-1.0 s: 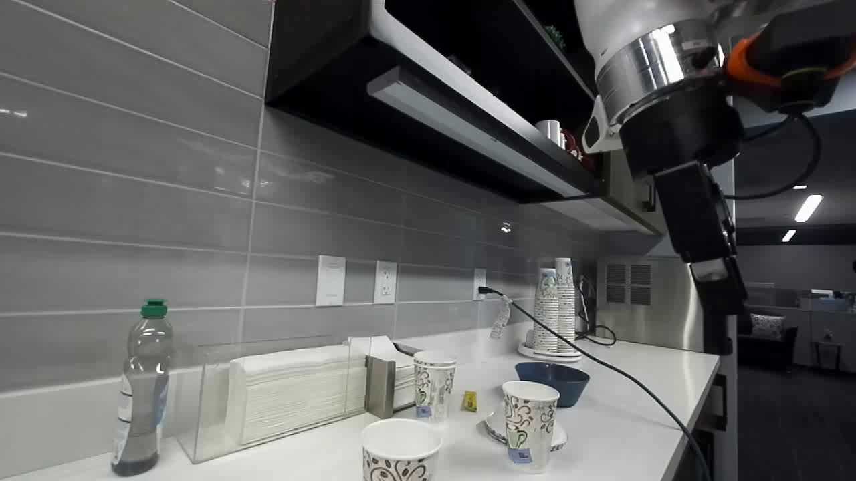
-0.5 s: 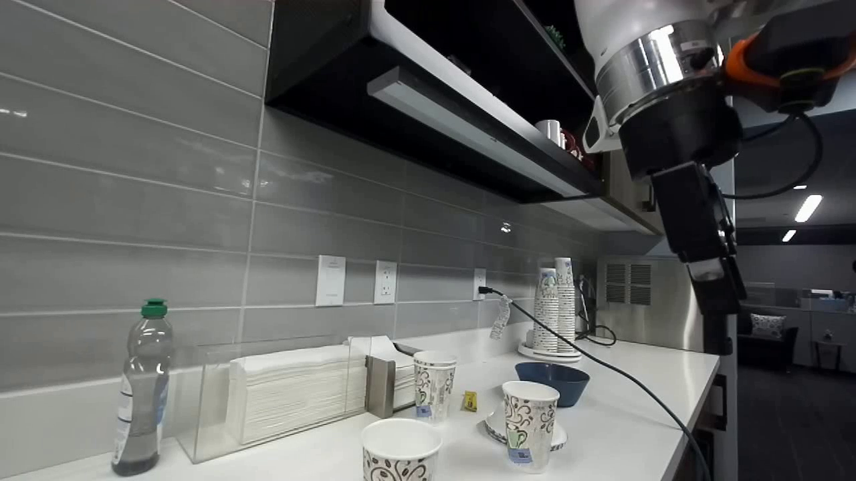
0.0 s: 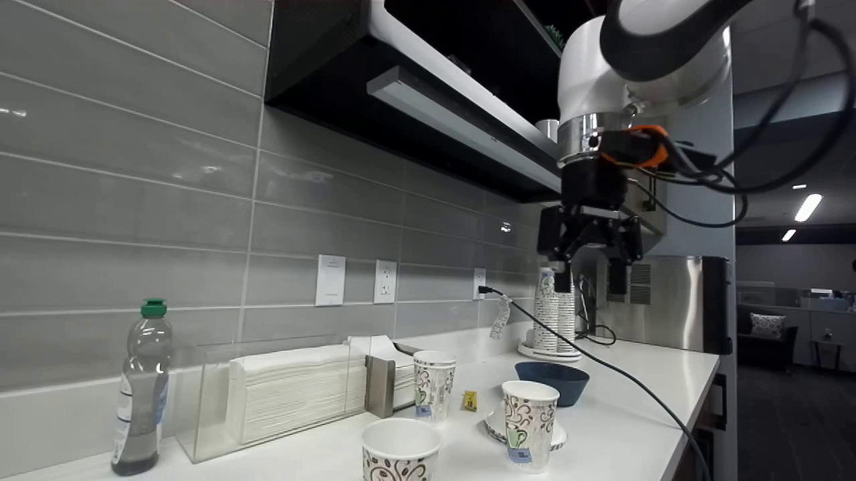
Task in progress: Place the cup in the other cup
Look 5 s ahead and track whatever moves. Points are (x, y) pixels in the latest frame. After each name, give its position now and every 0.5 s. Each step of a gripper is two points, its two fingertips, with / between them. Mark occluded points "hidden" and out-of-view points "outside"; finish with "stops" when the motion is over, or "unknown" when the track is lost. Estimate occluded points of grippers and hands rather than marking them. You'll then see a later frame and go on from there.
patterned paper cup: (433, 385) (433, 385) (433, 385) (433, 385) (433, 385) (433, 385) (433, 385) (418, 383) (408, 379) (434, 366) (460, 308)
patterned paper cup: (433, 391) (433, 391) (433, 391) (433, 391) (433, 391) (433, 391) (433, 391) (416, 399) (404, 409) (424, 434) (425, 436)
gripper: (617, 294)/(565, 293) (546, 310)/(493, 304) (521, 319)/(471, 307) (487, 362)/(448, 344) (462, 366)/(433, 352) (468, 359)/(446, 352) (457, 363)/(450, 361) (449, 359)/(448, 358) (433, 356)/(432, 355) (465, 340)/(464, 339) (487, 267)/(486, 266)

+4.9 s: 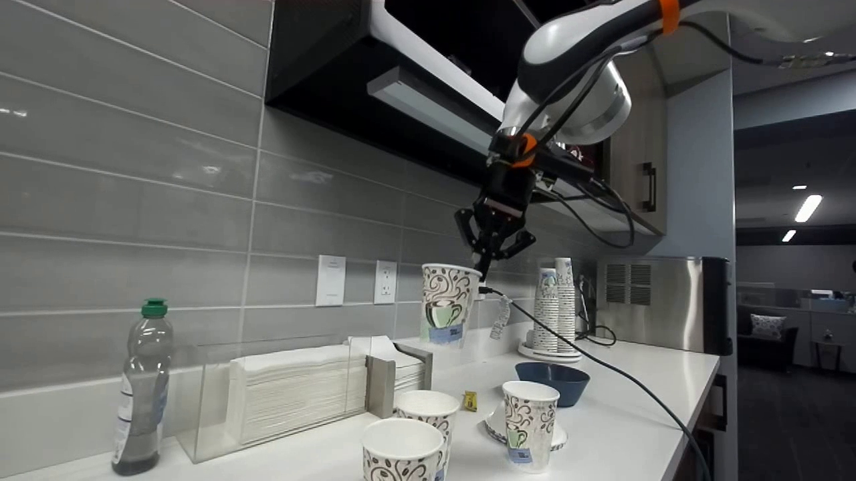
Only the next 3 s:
patterned paper cup: (448, 303) (490, 324) (473, 367) (482, 368) (505, 370) (523, 378) (526, 410)
patterned paper cup: (530, 425) (527, 424) (494, 418) (503, 420) (516, 421) (527, 422) (526, 424)
gripper: (479, 281)/(477, 280) (520, 298)/(518, 297) (500, 342)/(499, 342) (511, 343)/(509, 343) (534, 327)/(532, 327) (545, 344)/(542, 344) (560, 350)/(527, 350)

